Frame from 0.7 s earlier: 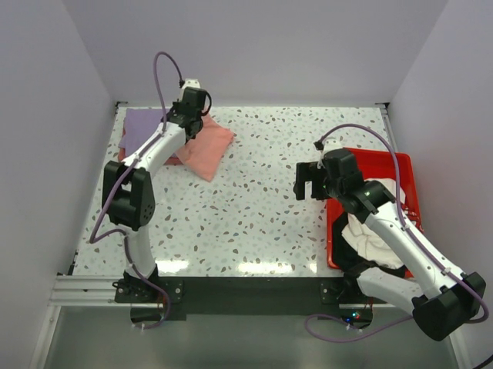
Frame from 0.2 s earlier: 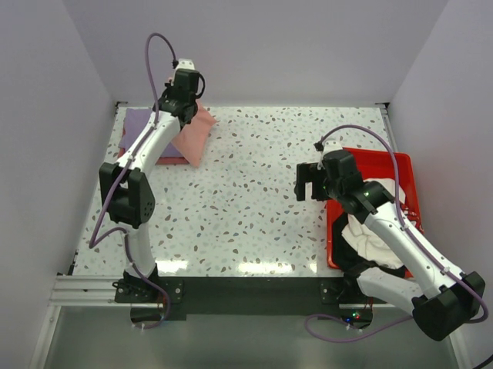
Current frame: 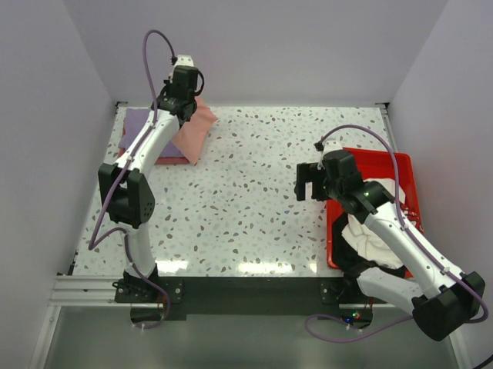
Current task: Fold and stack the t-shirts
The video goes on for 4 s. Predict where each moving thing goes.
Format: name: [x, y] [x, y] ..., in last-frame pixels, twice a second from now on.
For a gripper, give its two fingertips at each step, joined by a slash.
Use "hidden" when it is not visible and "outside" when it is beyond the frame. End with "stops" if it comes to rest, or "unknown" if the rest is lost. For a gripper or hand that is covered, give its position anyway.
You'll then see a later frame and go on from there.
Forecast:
salmon pink folded t-shirt: [191, 127] [184, 125] [176, 122] [164, 126] [157, 131] [153, 133] stops
robot's left gripper: [173, 102]/[173, 102] [170, 100]/[171, 100] [152, 102]/[152, 102] [134, 116]/[135, 116] [128, 127]/[129, 127] [125, 138]/[126, 136] [109, 135]/[126, 115] [154, 149]/[178, 134] [156, 200]/[180, 187]
robot's right gripper: [295, 189]/[323, 186] [296, 189]/[323, 186] [297, 189]/[324, 186] [297, 189]/[325, 186] [298, 191]/[326, 188] [298, 192]/[325, 188] [298, 191]/[326, 188] [301, 188]/[329, 186] [299, 198]/[325, 199]

